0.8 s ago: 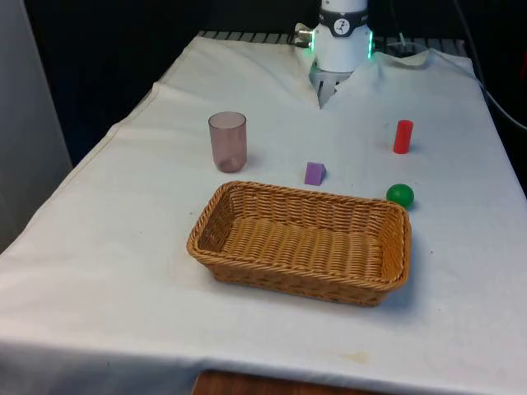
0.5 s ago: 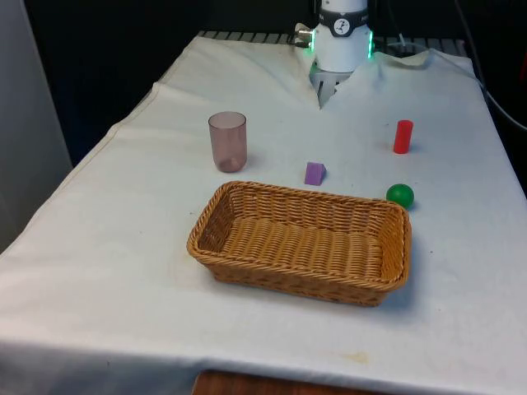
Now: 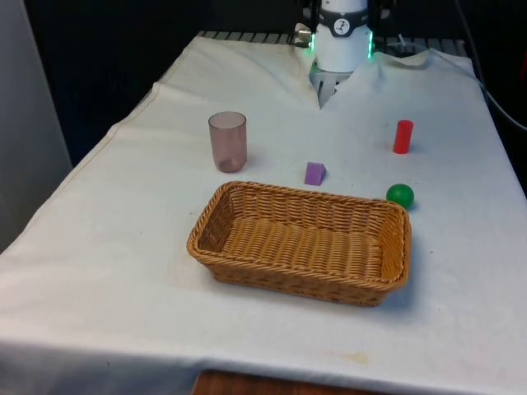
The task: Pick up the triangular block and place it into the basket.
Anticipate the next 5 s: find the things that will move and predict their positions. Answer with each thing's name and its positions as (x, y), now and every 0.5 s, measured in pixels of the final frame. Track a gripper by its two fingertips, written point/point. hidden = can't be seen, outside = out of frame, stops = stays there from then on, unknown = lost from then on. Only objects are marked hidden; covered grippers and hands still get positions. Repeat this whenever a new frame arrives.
black two-finger gripper: (312, 30)/(372, 35) (306, 47)/(366, 53) (306, 70)/(365, 77) (301, 95)/(358, 103) (297, 114)/(351, 121) (292, 126)/(345, 134) (291, 139)/(342, 148) (293, 148)/(344, 157) (295, 156)/(346, 166) (310, 169)/(329, 173) (310, 159)/(330, 164)

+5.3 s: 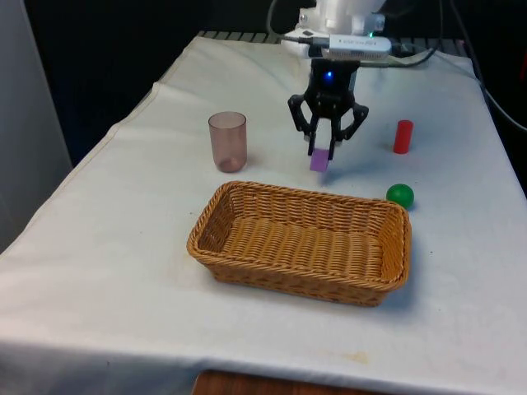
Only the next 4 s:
purple triangular block: (319, 160) (320, 140) (318, 121) (313, 139) (307, 156) (299, 198) (294, 230) (293, 240) (291, 240)
black two-finger gripper: (310, 154)/(330, 159) (310, 134)/(332, 139) (307, 115)/(330, 119) (302, 132)/(326, 137) (296, 149)/(321, 155) (288, 190)/(313, 198) (283, 222)/(307, 230) (280, 230)/(310, 240) (267, 218)/(322, 235)

